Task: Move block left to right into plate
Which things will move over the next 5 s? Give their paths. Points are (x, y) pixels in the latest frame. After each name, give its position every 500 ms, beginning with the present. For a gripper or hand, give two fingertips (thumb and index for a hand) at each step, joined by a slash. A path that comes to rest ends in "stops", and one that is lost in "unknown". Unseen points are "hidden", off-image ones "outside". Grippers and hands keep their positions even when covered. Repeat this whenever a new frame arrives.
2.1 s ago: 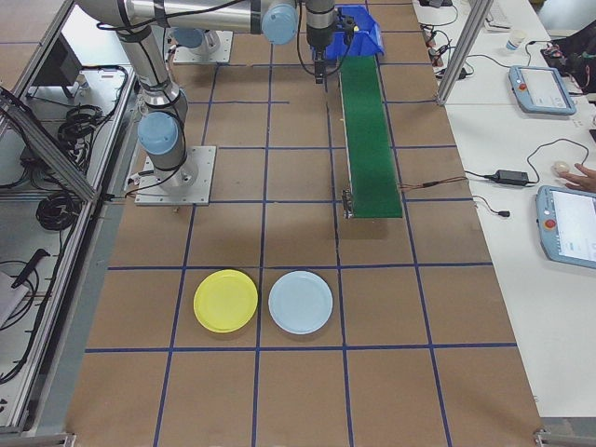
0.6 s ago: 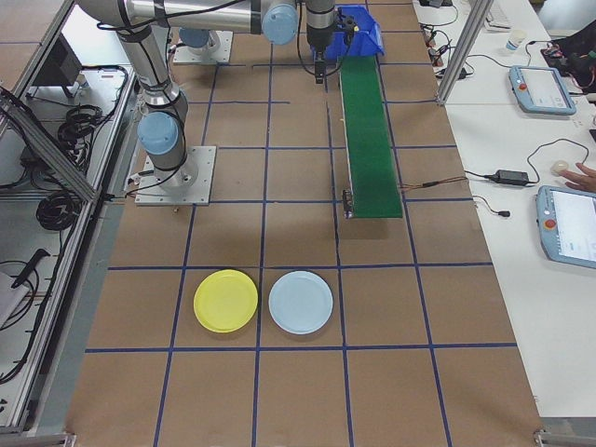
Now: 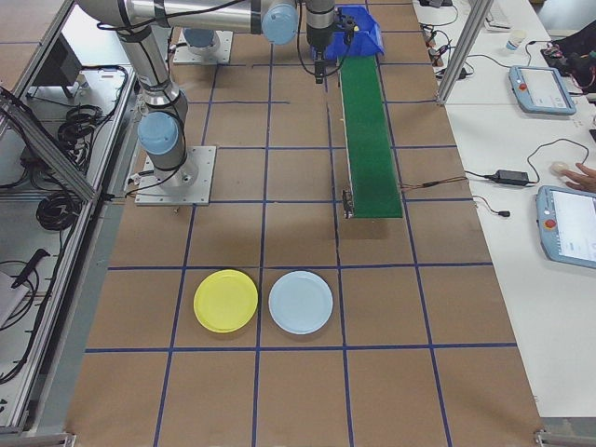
purple block: hidden hidden hidden hidden hidden hidden (353, 45) (353, 50) (354, 58) (355, 67) (355, 73)
human hand: (576, 164)/(560, 171) (576, 160)/(563, 166) (576, 156)/(566, 162) (576, 155)/(567, 159) (575, 157)/(565, 161) (572, 163)/(561, 169) (579, 171)/(572, 179) (581, 173)/(574, 182) (580, 172)/(568, 181) (578, 171)/(562, 180) (577, 170)/(560, 180)
robot's left gripper: (328, 4)/(328, 15) (329, 18)/(329, 30) (329, 32)/(329, 37) (331, 34)/(331, 37) (338, 14)/(338, 18) (342, 18)/(342, 22) (349, 38)/(350, 42) (354, 48)/(356, 57) (354, 53)/(357, 62) (356, 33)/(359, 44) (355, 12)/(358, 23)

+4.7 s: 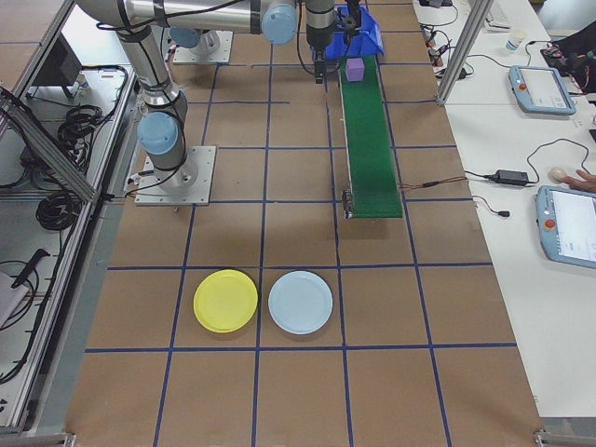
purple block: (355, 70) (356, 75) (356, 81) (357, 86) (358, 92) (359, 99) (360, 105) (361, 111) (362, 117) (362, 124) (363, 130)
human hand: (577, 170)/(560, 180) (577, 170)/(560, 180) (577, 170)/(557, 178) (577, 170)/(558, 179) (576, 170)/(557, 179) (577, 171)/(560, 180) (579, 172)/(567, 181) (580, 173)/(573, 183) (579, 173)/(571, 181) (578, 172)/(568, 179) (578, 172)/(565, 178)
robot's left gripper: (354, 23)/(358, 35) (355, 9)/(359, 20) (356, 16)/(360, 27) (355, 23)/(359, 33) (354, 33)/(356, 39) (354, 32)/(355, 36) (349, 12)/(350, 16) (351, 7)/(352, 11) (356, 27)/(356, 31) (355, 47)/(356, 51) (357, 52)/(359, 64)
robot's right gripper: (320, 63)/(320, 83) (320, 63)/(320, 83) (320, 64)/(319, 84) (316, 68)/(314, 88) (316, 73)/(314, 93) (316, 73)/(315, 93) (316, 74)/(315, 93) (332, 86)/(329, 106) (363, 109)/(360, 133) (369, 127)/(368, 151) (368, 128)/(368, 152)

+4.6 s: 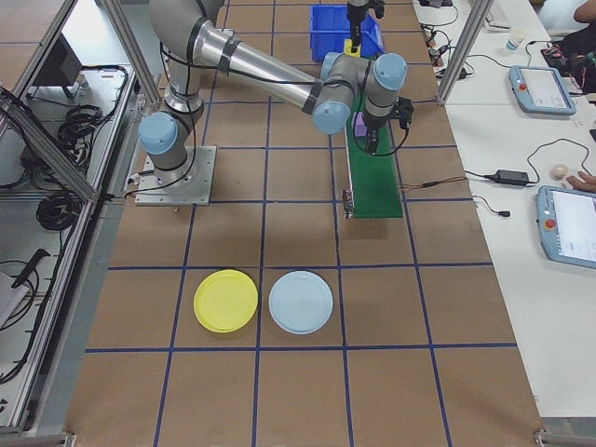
purple block: (362, 125) (363, 131) (364, 137) (364, 143) (365, 151) (366, 159) (363, 186) (360, 213) (344, 243) (317, 275) (292, 305)
yellow block: (352, 48) (354, 54) (357, 60) (359, 66) (360, 71) (360, 77) (361, 83) (361, 89) (362, 95) (362, 101) (363, 107)
robot's left gripper: (355, 48)/(356, 53) (358, 52)/(360, 65) (359, 44)/(361, 57) (341, 7)/(344, 20) outside outside outside outside stops
robot's right gripper: (369, 127)/(368, 151) (368, 128)/(368, 152) (368, 129)/(368, 153) (369, 130)/(369, 154) (371, 138)/(374, 162) (367, 143)/(370, 163) (368, 156)/(368, 161) (368, 191)/(369, 197) (344, 245)/(345, 251) (310, 274)/(311, 280) (288, 285)/(294, 313)

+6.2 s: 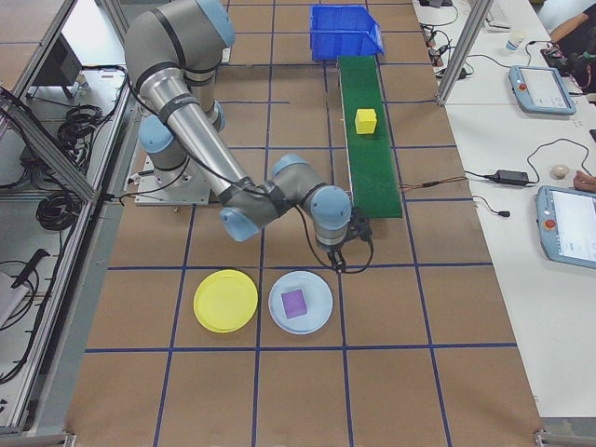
yellow block: (366, 121) (367, 128) (367, 135) (366, 145) (357, 167) (348, 190) (317, 224) (263, 273) (232, 297) (222, 302) (222, 302)
robot's right gripper: (326, 236)/(337, 264) (360, 156)/(364, 180) (370, 113)/(366, 137) (375, 125)/(373, 147) (371, 149)/(370, 155) (366, 178)/(364, 185) (316, 223)/(314, 231) (259, 272)/(258, 282) (227, 284)/(224, 310) (224, 287)/(221, 318) (237, 283)/(237, 316)

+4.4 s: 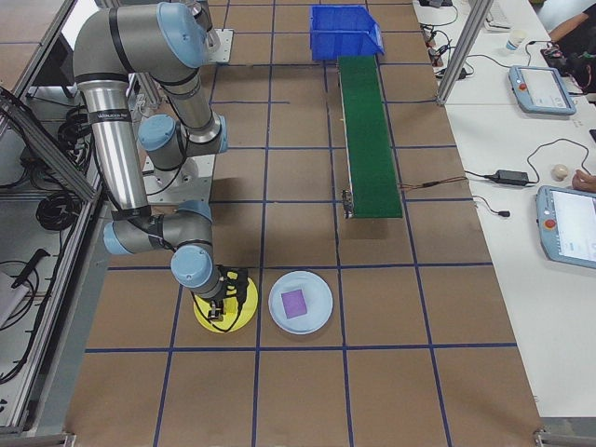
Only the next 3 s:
robot's right gripper: (224, 286)/(221, 317) (232, 287)/(231, 320) (264, 240)/(272, 272) (281, 168)/(285, 199) (307, 100)/(305, 124) (322, 55)/(319, 75) (329, 53)/(326, 73)

